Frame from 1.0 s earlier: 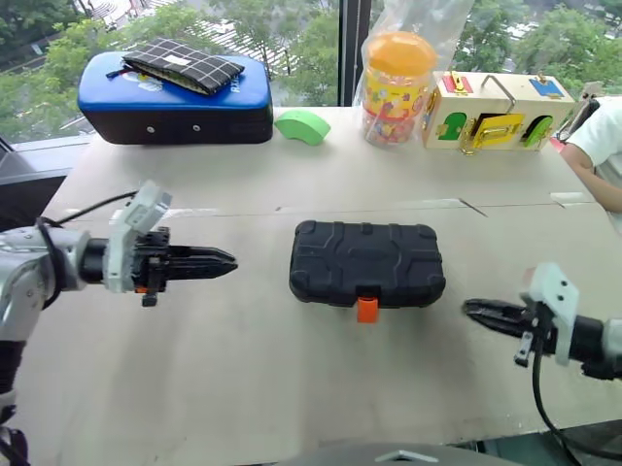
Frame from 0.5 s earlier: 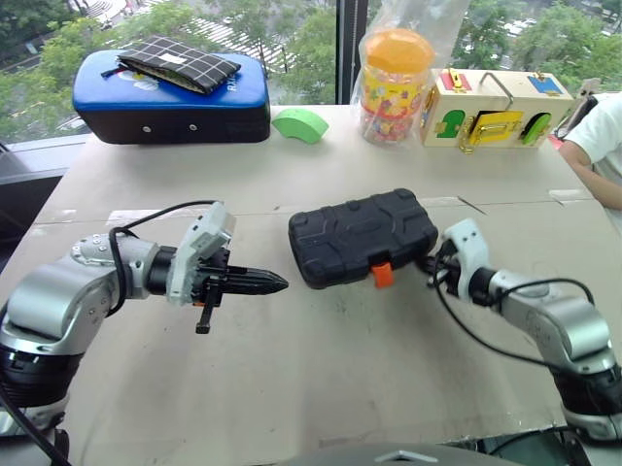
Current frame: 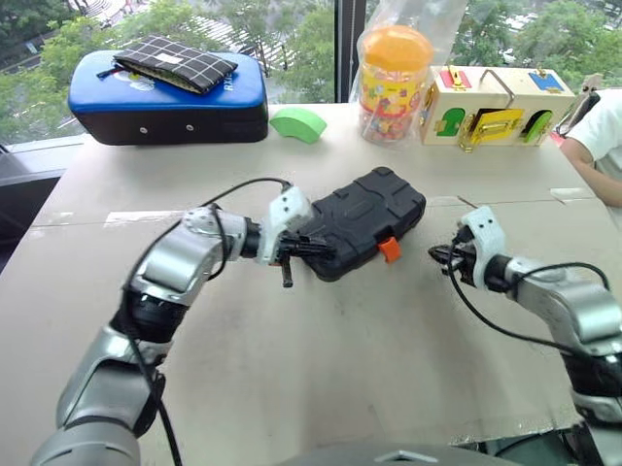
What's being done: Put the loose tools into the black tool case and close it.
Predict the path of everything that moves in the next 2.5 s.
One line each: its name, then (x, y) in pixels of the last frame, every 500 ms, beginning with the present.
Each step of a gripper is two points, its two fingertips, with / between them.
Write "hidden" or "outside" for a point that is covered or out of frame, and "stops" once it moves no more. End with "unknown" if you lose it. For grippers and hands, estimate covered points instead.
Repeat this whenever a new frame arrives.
left gripper: (333, 247)/(335, 251) (341, 247)/(342, 251) (337, 246)/(338, 251) (336, 245)/(337, 250) (306, 259)/(316, 274) (259, 279)/(281, 309)
right gripper: (431, 249)/(429, 252) (393, 253)/(391, 257) (381, 252)/(379, 255) (377, 223)/(374, 227) (425, 209)/(412, 227) (503, 245)/(474, 284)

